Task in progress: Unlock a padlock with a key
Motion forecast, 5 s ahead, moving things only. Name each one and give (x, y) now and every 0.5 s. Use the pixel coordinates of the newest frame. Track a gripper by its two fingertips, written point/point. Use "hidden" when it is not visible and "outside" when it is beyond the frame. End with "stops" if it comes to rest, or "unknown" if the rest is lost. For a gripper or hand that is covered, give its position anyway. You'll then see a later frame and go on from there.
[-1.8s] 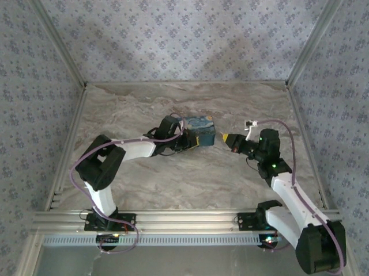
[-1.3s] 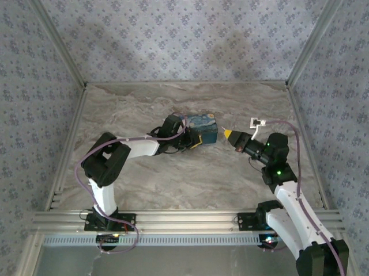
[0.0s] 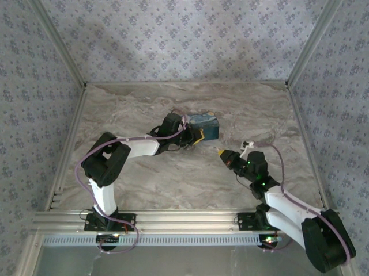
small blue padlock: (201, 131) (202, 129) (202, 128) (202, 127) (202, 127) (202, 126) (202, 125) (201, 124) (200, 123) stops
small silver key: (218, 149) (213, 146) (209, 142) (205, 140) (205, 139) (205, 139) (205, 138) (204, 137) (203, 136) (202, 135) (201, 134)
robot's left gripper: (203, 136)/(204, 135) (205, 133)/(205, 132) (205, 132)/(205, 132) (205, 132)/(206, 132) (205, 132)/(206, 131) (205, 132)/(206, 131) (205, 131)/(206, 130) (204, 129)/(204, 129) (204, 129)/(204, 129) (202, 127)/(202, 127) (201, 128)/(202, 127)
robot's right gripper: (220, 150)/(220, 150) (212, 149)/(212, 149) (209, 143)/(209, 143) (208, 141)/(208, 141) (207, 140)/(207, 141) (207, 140)/(207, 140) (207, 139)/(207, 139) (205, 137)/(205, 138) (205, 136)/(205, 137) (202, 132)/(202, 132) (202, 132)/(202, 132)

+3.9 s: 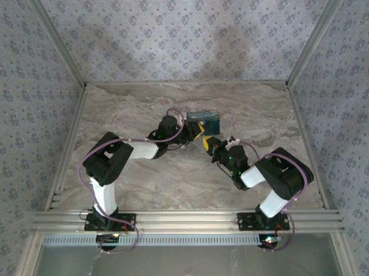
small blue padlock: (201, 124) (199, 123) (198, 122) (197, 122) (198, 122) (199, 127) (199, 131) (200, 135) hidden hidden hidden
robot's left gripper: (204, 129)/(204, 129) (202, 128)/(203, 127) (201, 128)/(202, 127) (201, 128)/(202, 127) (201, 128)/(202, 128) (202, 134)/(202, 134) (202, 137)/(202, 137) stops
robot's right gripper: (205, 136)/(205, 137) (203, 133)/(203, 133) (202, 132)/(202, 133) (202, 132)/(202, 133) (202, 133)/(202, 133) (207, 136)/(206, 141) (215, 137)/(219, 142) (207, 144)/(213, 145) (201, 146)/(209, 145) (198, 142)/(206, 140) (198, 143)/(205, 141)

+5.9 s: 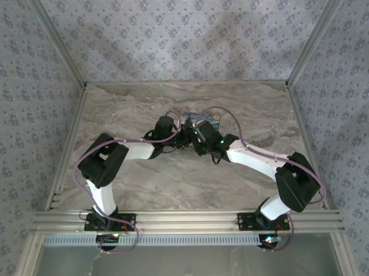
small blue padlock: hidden (197, 136) (200, 142) (204, 146) (204, 147) (204, 147) hidden hidden hidden hidden hidden
robot's left gripper: (200, 136)/(201, 135) (199, 139)/(200, 139) (202, 146)/(203, 145) (206, 145)/(208, 143) (198, 152)/(202, 149) (185, 145)/(190, 142) (181, 142)/(187, 139) (182, 129)/(188, 125) stops
robot's right gripper: (197, 143)/(202, 141) (203, 148)/(210, 146) (215, 149)/(222, 149) (218, 152)/(225, 152) (217, 151)/(224, 152) (219, 145)/(224, 145) (220, 138)/(225, 139) (205, 143)/(214, 142) (204, 150)/(212, 149) (202, 149)/(209, 148) (205, 149)/(206, 149)

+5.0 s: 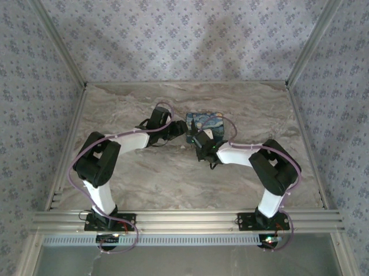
blue Starry Night tin box: (205, 128) (204, 130) (202, 132) (201, 135) stops
robot's left gripper: (181, 130)/(187, 126) (181, 130)/(187, 126) (182, 129)/(189, 126) (182, 129)/(189, 126) (182, 131)/(189, 127) (173, 134)/(179, 130) (160, 140)/(167, 136) (151, 143)/(159, 139) (149, 144)/(157, 139) (146, 143)/(154, 138) (124, 133)/(143, 126)
robot's right gripper: (205, 149)/(206, 149) (204, 150)/(204, 150) (200, 152)/(201, 152) (197, 150)/(197, 150) (191, 146)/(191, 146) (192, 146)/(193, 146) (215, 140)/(216, 140) (247, 145)/(248, 145) (248, 149)/(249, 149) (245, 145)/(252, 146) (243, 130)/(264, 134)

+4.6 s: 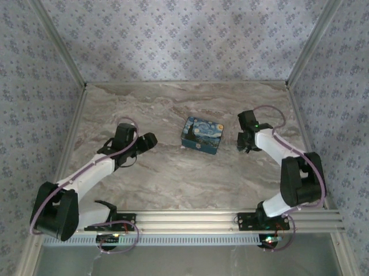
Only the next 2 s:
robot's left gripper: (142, 144)/(154, 138) (116, 130)/(135, 124) (101, 139)/(121, 135) (102, 134)/(122, 131) (102, 132)/(122, 129)
robot's right gripper: (244, 142)/(254, 144) (247, 126)/(269, 131) (257, 135)/(278, 139) (251, 131)/(271, 134) (250, 130)/(270, 133)

